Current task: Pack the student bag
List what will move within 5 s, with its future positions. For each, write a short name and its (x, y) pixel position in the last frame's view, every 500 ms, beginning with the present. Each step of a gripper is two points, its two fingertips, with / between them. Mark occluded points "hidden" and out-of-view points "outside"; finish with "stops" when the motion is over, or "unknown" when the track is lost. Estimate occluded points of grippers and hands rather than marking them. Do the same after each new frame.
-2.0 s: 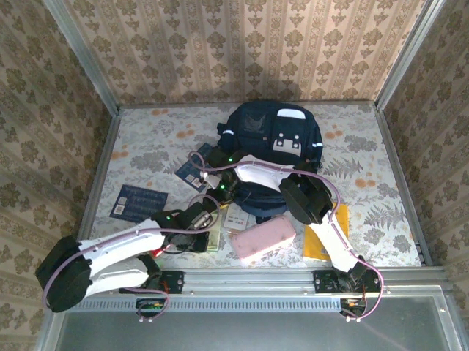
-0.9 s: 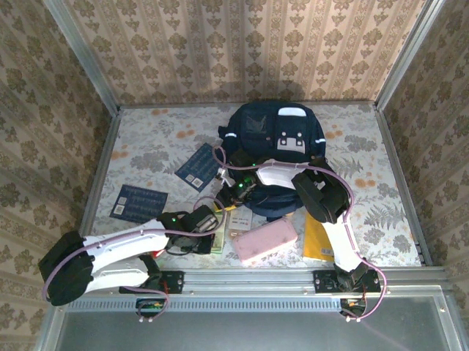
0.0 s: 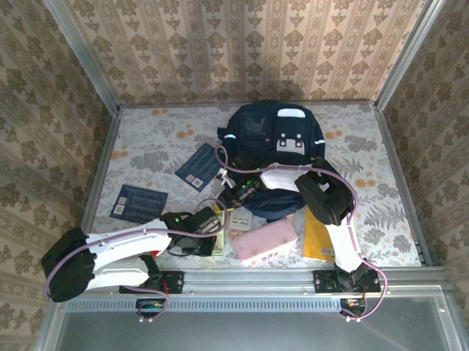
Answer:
light green book: (210, 233) (208, 231) (207, 231) (211, 232) (214, 234) (220, 227) (227, 214) (234, 202) (232, 206) (231, 210) (232, 192)
robot's left gripper: (206, 250)/(207, 250) (199, 246)/(205, 247) (191, 245)/(198, 246) (188, 252)/(195, 252) (189, 252)/(194, 252) (186, 247)/(197, 248) (188, 205)/(204, 207) (221, 186)/(232, 193) (224, 183)/(230, 193) (235, 190)/(239, 199) (238, 195)/(238, 196)
robot's right gripper: (215, 213)/(218, 213) (223, 213)/(223, 213) (221, 211)/(229, 210) (215, 216)/(224, 213) (214, 228)/(220, 228) (218, 217)/(220, 218) (225, 195)/(228, 194) (242, 195)/(242, 191) (242, 202)/(241, 198) stops

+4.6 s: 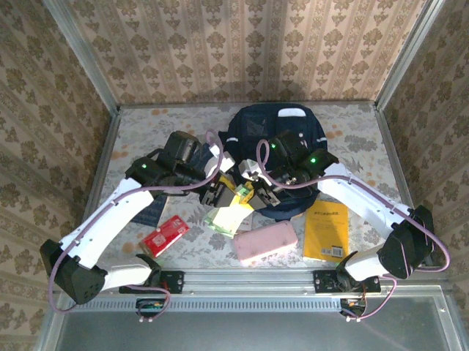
light green book: (231, 211) (233, 187) (234, 162) (236, 140) (236, 134) (236, 136) (243, 137) (241, 130) (247, 131) (267, 134) (312, 142)
robot's left gripper: (235, 191)/(239, 199) (237, 194)/(238, 195) (227, 160)/(227, 162) (224, 129)/(225, 129) (222, 121)/(223, 121) (222, 122)/(228, 125) (235, 125)/(236, 125) (231, 120)/(232, 121) (236, 122)/(237, 122) (227, 125)/(235, 124) (240, 122)/(258, 130)
robot's right gripper: (240, 205)/(239, 200) (240, 204)/(239, 198) (238, 172)/(243, 160) (241, 140)/(242, 135) (242, 133)/(240, 133) (243, 138)/(242, 138) (250, 137)/(249, 137) (252, 140)/(250, 141) (251, 139)/(249, 139) (255, 142)/(255, 142) (316, 146)/(320, 148)

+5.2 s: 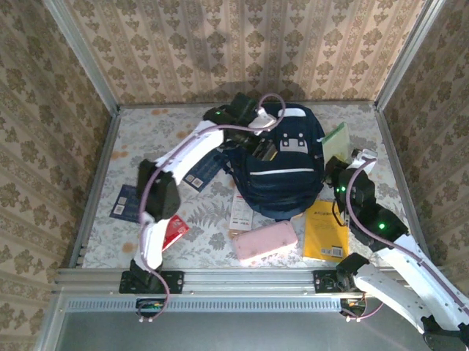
navy blue backpack: (276, 160) (276, 160) (276, 160) (272, 146) (269, 131) (266, 121) (264, 118) (262, 115) stops
light green book: (336, 147) (334, 154) (327, 159) (329, 150) (331, 141) (322, 130) (297, 118) (282, 111) hidden hidden hidden
brown glasses case: (299, 199) (299, 199) (299, 199) (300, 194) (301, 189) stops
robot's left gripper: (259, 145)/(272, 154) (280, 161)/(288, 167) (285, 172)/(290, 175) (289, 175)/(289, 176) (285, 123)/(285, 123) (264, 71)/(264, 71) (266, 72)/(267, 72) (268, 71)/(268, 70) (258, 67)/(258, 67) (256, 64)/(256, 64) (261, 70)/(261, 70)
robot's right gripper: (335, 157)/(339, 158) (334, 165)/(338, 166) (327, 167)/(331, 168) (326, 167)/(330, 168) (337, 154)/(341, 155) (318, 137)/(322, 139) (297, 121)/(299, 123) (276, 107)/(278, 110) (258, 98)/(272, 110) (275, 108)/(289, 114) (303, 115)/(306, 117)

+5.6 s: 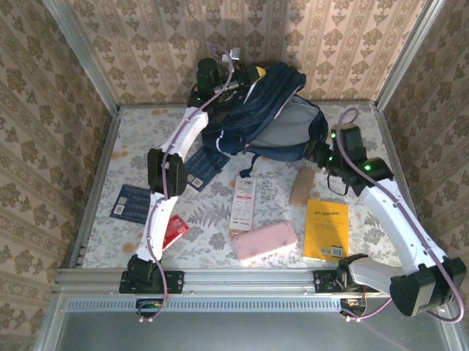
navy blue backpack: (264, 117) (264, 117) (262, 118) (262, 119) (261, 120) (259, 122) (258, 121) (253, 119) stops
brown glasses case: (302, 186) (302, 186) (301, 186) (305, 181) (297, 158) (288, 135) hidden hidden hidden hidden hidden
robot's left gripper: (264, 72)/(264, 72) (264, 73)/(264, 73) (263, 74)/(263, 74) (263, 76)/(263, 76) (262, 80)/(262, 79) (266, 83)/(267, 83) (263, 80)/(264, 79) (255, 75)/(255, 74) (252, 74)/(252, 73) (250, 71)/(250, 70) (251, 75)/(252, 74)
robot's right gripper: (310, 150)/(324, 157) (290, 183)/(312, 191) (292, 186)/(310, 192) (300, 177)/(312, 183) (314, 169)/(326, 175) (283, 136)/(293, 144) (272, 114)/(277, 123) (238, 101)/(248, 117) (238, 109)/(250, 123) (268, 127)/(288, 134) (271, 183)/(284, 181)

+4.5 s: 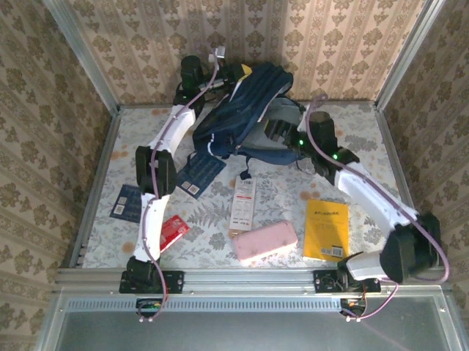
pink pencil case: (265, 242) (265, 242) (265, 242) (264, 240) (259, 232) (255, 228) (255, 228) (264, 228) stops
flat white labeled package: (243, 206) (243, 206) (243, 206) (242, 206) (238, 205) (231, 201) stops
robot's left gripper: (250, 71)/(250, 70) (251, 74)/(251, 74) (254, 78)/(254, 78) (256, 79)/(256, 79) stops
robot's right gripper: (268, 126)/(288, 134) (271, 182)/(285, 180) (271, 229)/(271, 229) (281, 252)/(282, 252) (282, 226)/(282, 226) (262, 214)/(281, 203) (240, 228)/(257, 211) (253, 229)/(271, 211) (262, 226)/(287, 216) (260, 228)/(286, 224) (256, 229)/(282, 223)

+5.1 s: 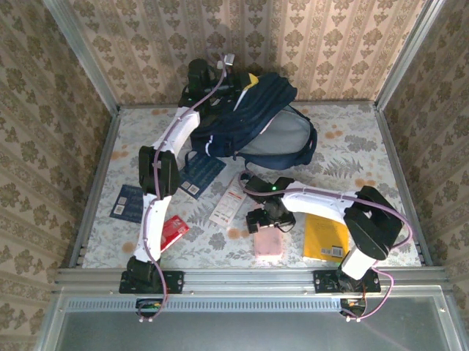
pink pencil case: (267, 228) (267, 224) (268, 220) (276, 199) (284, 148) (275, 118) (265, 121) stops
robot's left gripper: (257, 81)/(257, 81) (257, 81)/(257, 80) (257, 80)/(257, 80) (257, 80)/(257, 80) (255, 79)/(255, 78) (253, 77)/(253, 76) (250, 74)/(250, 74) (249, 73)/(249, 73) (251, 75)/(251, 74) (253, 77)/(253, 76) (254, 77)/(254, 77)
robot's right gripper: (255, 229)/(281, 223) (248, 230)/(274, 222) (260, 224)/(282, 215) (261, 206)/(283, 199) (279, 143)/(297, 154) (268, 99)/(279, 119) (258, 102)/(270, 123) (260, 110)/(277, 126) (283, 132)/(303, 139) (220, 187)/(228, 184) (211, 197)/(219, 193)

